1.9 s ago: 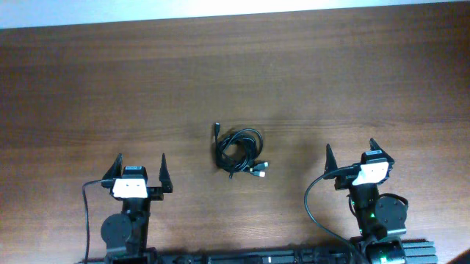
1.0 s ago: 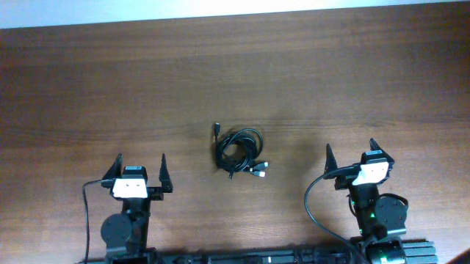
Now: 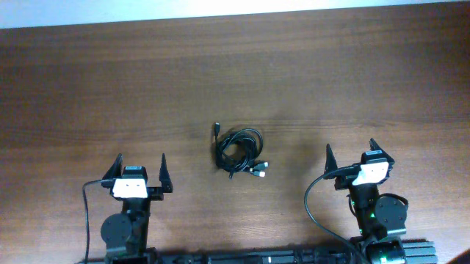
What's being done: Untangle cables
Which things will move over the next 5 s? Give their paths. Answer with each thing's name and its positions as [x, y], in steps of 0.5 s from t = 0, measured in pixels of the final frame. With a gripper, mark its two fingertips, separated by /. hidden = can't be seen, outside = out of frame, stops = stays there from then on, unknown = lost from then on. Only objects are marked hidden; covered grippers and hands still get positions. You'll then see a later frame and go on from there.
robot's left gripper: [122, 154]/[163, 154] [124, 154]/[164, 154] [127, 147]/[167, 150] [137, 134]/[174, 137] [179, 130]/[212, 140] [192, 132]/[224, 142] [188, 158]/[221, 147] [195, 166]/[226, 153] [200, 164]/[231, 153] [215, 164]/[232, 159] [222, 158]/[224, 157]

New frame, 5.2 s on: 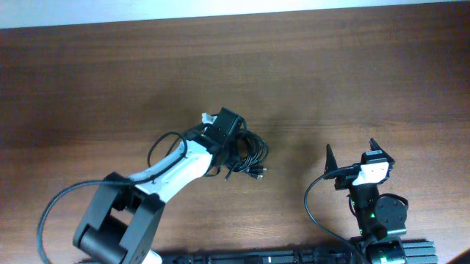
black cable bundle: [246, 153] [253, 130] [261, 119] [265, 120] [267, 128] [270, 134] [273, 143] [279, 149] [285, 152] [292, 160] [283, 151]
robot's left gripper: [223, 152]/[226, 152] [230, 119]/[232, 119] [241, 108]/[243, 109] [244, 110]/[247, 111] [247, 121]/[250, 121] [253, 130]/[255, 130] [255, 139]/[258, 139] [262, 144]/[265, 145] [266, 147]/[268, 148] [276, 157]/[278, 158] [278, 171]/[279, 173]
robot's right gripper: [329, 145]/[369, 140] [329, 145]/[369, 140] [326, 145]/[363, 139] [322, 154]/[359, 140] [305, 148]/[338, 126] [298, 149]/[326, 125] [298, 149]/[327, 125] [301, 147]/[331, 126] [307, 143]/[340, 126] [319, 138]/[356, 133] [321, 138]/[358, 134]

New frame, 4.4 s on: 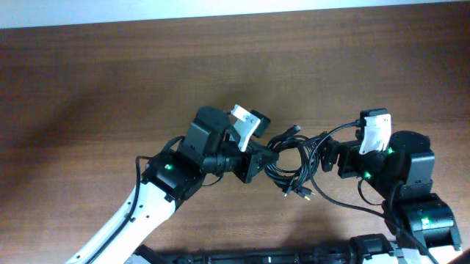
black cable bundle: [293, 161] [284, 152] [275, 143] [267, 133] [270, 141] [272, 150] [267, 145] [268, 148] [271, 146] [265, 134] [232, 99]
robot's left gripper: [276, 156]/[278, 157] [278, 170]/[279, 172] [279, 178]/[279, 180] [250, 141]/[251, 141] [255, 150]/[256, 151] [248, 151]/[248, 152] [243, 146]/[243, 147] [247, 151]/[247, 152] [249, 152]/[249, 153] [247, 141]/[247, 142] [215, 107]/[216, 107]
robot's right gripper: [318, 138]/[355, 132] [321, 138]/[358, 134] [321, 140]/[358, 136] [313, 140]/[348, 129] [312, 140]/[347, 127] [295, 141]/[323, 115] [291, 149]/[313, 117] [294, 138]/[319, 108] [305, 115]/[339, 102] [316, 120]/[353, 113] [324, 136]/[362, 128]

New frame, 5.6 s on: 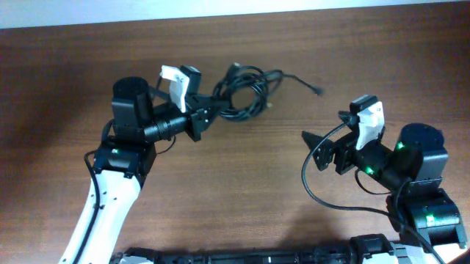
black cable bundle: [248, 92] [278, 127] [288, 145] [295, 151] [301, 138] [303, 133] [302, 131] [301, 131] [300, 131] [300, 128] [296, 129]
robot's left gripper: [228, 102]/[228, 102] [255, 127]/[256, 127] [270, 139]/[271, 141] [277, 147]/[278, 148] [262, 104]/[283, 144] [236, 92]/[270, 121] [247, 95]/[277, 124] [266, 106]/[277, 117] [274, 113]/[275, 115] [281, 105]/[281, 105] [274, 89]/[274, 89]
robot's right gripper: [304, 133]/[336, 114] [296, 143]/[323, 118] [295, 152]/[322, 124] [298, 151]/[302, 144] [307, 135]/[308, 135] [310, 125]/[311, 125] [305, 128]/[306, 128] [305, 128]/[305, 128] [304, 129]/[304, 129] [302, 125]/[303, 124] [297, 125]/[298, 125]

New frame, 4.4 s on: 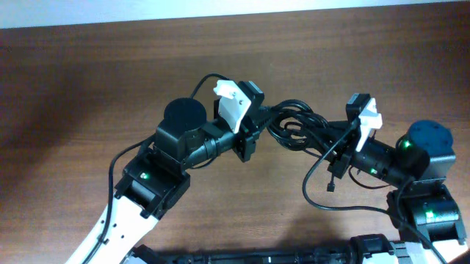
black cable bundle: [300, 128] [297, 129] [294, 130] [290, 132] [289, 132] [290, 130] [291, 128] [288, 127] [286, 128] stops
robot's left gripper: [278, 110]/[278, 110] [281, 94]/[281, 94] [227, 76]/[253, 89] [245, 96]/[268, 130] [266, 108]/[276, 125] [274, 111]/[274, 111] [282, 104]/[282, 104] [262, 92]/[262, 92] [229, 68]/[230, 67] [232, 91]/[241, 111] [251, 108]/[264, 130]
robot's right gripper: [303, 126]/[303, 126] [298, 126]/[298, 125] [297, 127]/[297, 126] [295, 127]/[295, 127] [293, 129]/[293, 129] [293, 128]/[293, 128] [294, 126]/[294, 126] [294, 128]/[294, 128] [297, 127]/[297, 127] [296, 127]/[296, 127] [292, 129]/[292, 128]

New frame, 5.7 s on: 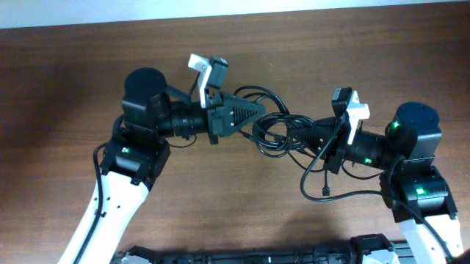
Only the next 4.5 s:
black cable bundle: [281, 128] [281, 127] [281, 126] [281, 125] [282, 127] [283, 128] [275, 111] [270, 92] [276, 93] [284, 99]
robot's left gripper: [264, 108]/[264, 108] [255, 93]/[255, 93] [239, 95]/[244, 98] [250, 116]/[255, 132] [263, 114]/[277, 132] [277, 127]/[278, 127] [263, 102]/[264, 102] [254, 81]/[255, 81] [272, 92]/[272, 92] [281, 100]/[282, 100]
robot's right gripper: [292, 129]/[292, 129] [292, 130]/[292, 130] [293, 130]/[293, 130] [293, 123]/[293, 123] [291, 126]/[292, 126] [291, 127]/[291, 127] [288, 134]/[297, 114] stops

